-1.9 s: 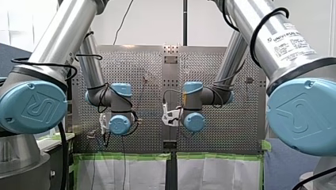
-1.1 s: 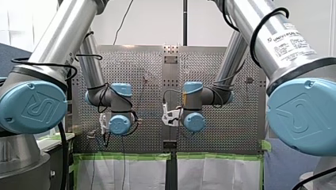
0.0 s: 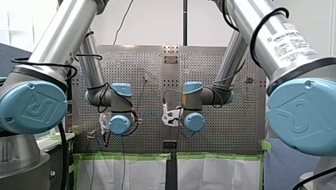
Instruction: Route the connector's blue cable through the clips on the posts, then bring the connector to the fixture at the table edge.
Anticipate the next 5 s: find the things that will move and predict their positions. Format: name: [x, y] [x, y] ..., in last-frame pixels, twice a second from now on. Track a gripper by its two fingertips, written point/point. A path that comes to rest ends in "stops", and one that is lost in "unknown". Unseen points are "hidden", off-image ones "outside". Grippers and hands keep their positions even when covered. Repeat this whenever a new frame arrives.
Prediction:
left gripper: [141, 120]/[132, 120] [141, 120]/[132, 120] [141, 120]/[132, 120] [141, 120]/[132, 120] [141, 120]/[132, 120] [141, 120]/[132, 120] [141, 120]/[132, 120] [140, 121]/[132, 121] [138, 126]/[129, 125] stops
right gripper: [186, 115]/[188, 115] [186, 115]/[188, 115] [186, 115]/[188, 115] [186, 115]/[188, 115] [186, 115]/[188, 115] [186, 115]/[188, 115] [186, 115]/[188, 115] [186, 117]/[188, 117] [185, 125]/[188, 125] stops

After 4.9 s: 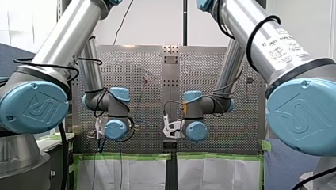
blue cable with connector: [129, 125] [131, 120] [128, 115] [125, 109] [125, 105] [123, 102] [123, 101] [125, 101] stops
left gripper: [138, 126]/[129, 125] [140, 120]/[131, 120] [141, 109]/[133, 109] [143, 97]/[135, 96] [143, 89]/[135, 89] [140, 85]/[132, 85] [138, 83]/[129, 82] stops
right gripper: [185, 125]/[188, 125] [184, 120]/[186, 120] [183, 100]/[186, 100] [184, 88]/[186, 88] [185, 83]/[187, 83] [185, 80]/[188, 80] [186, 79]/[189, 79] [187, 80]/[190, 80] [187, 82]/[190, 82] stops

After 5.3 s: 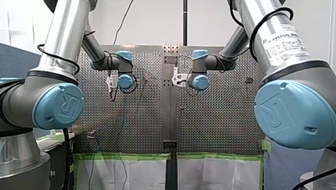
blue cable with connector: [125, 101] [127, 102] [127, 102] [127, 101] [130, 102] [129, 102] [134, 104] [140, 107] stops
left gripper: [138, 82]/[130, 81] [138, 82]/[130, 82] [139, 82]/[131, 81] [139, 81]/[131, 81] [141, 82]/[133, 82] [141, 83]/[134, 83] [144, 83]/[136, 84] [145, 83]/[139, 85] [146, 81]/[140, 82] [147, 81]/[141, 82] [148, 79]/[143, 80]

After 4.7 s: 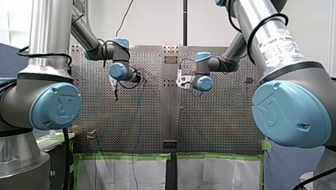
left gripper: [148, 79]/[141, 80] [149, 78]/[144, 79] [149, 78]/[146, 79] [149, 78]/[146, 79] [148, 78]/[146, 79] [149, 78]/[146, 79] [151, 78]/[148, 79] [154, 77]/[151, 78] [156, 78]/[153, 78] [158, 79]/[154, 80] [159, 80]/[155, 80]

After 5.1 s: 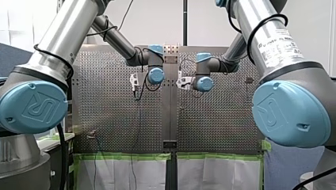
left gripper: [159, 79]/[155, 79] [159, 79]/[155, 79] [159, 79]/[156, 79] [159, 79]/[156, 79] [160, 79]/[156, 79] [160, 79]/[156, 79] [160, 81]/[156, 81] [160, 84]/[157, 84] [162, 90]/[159, 90] [165, 99]/[162, 99] [167, 102]/[164, 102]
right gripper: [194, 83]/[196, 83] [194, 83]/[196, 83] [194, 83]/[197, 83] [195, 83]/[197, 83] [195, 84]/[198, 84] [195, 84]/[198, 84] [195, 85]/[198, 85] [195, 88]/[198, 88] [196, 91]/[198, 91] [196, 93]/[198, 93] [196, 96]/[199, 96]

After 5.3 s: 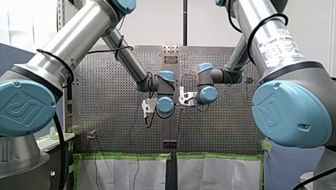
blue cable with connector: [136, 101] [136, 100] [136, 98] [136, 96] [136, 95] [137, 93] [137, 92] [138, 91] stops
left gripper: [169, 103]/[166, 103] [170, 106]/[166, 106] [170, 109]/[167, 109] [170, 111]/[167, 111] [170, 113]/[167, 113] [171, 111]/[167, 111] [170, 111]/[167, 111] [169, 110]/[166, 110] [171, 109]/[167, 109] [172, 108]/[169, 108] [173, 107]/[170, 107]
right gripper: [196, 98]/[199, 98] [198, 102]/[200, 102] [200, 106]/[202, 106] [203, 109]/[205, 109] [206, 111]/[208, 111] [208, 112]/[211, 112] [210, 112]/[213, 112] [212, 112]/[215, 112] [214, 109]/[216, 109] stops

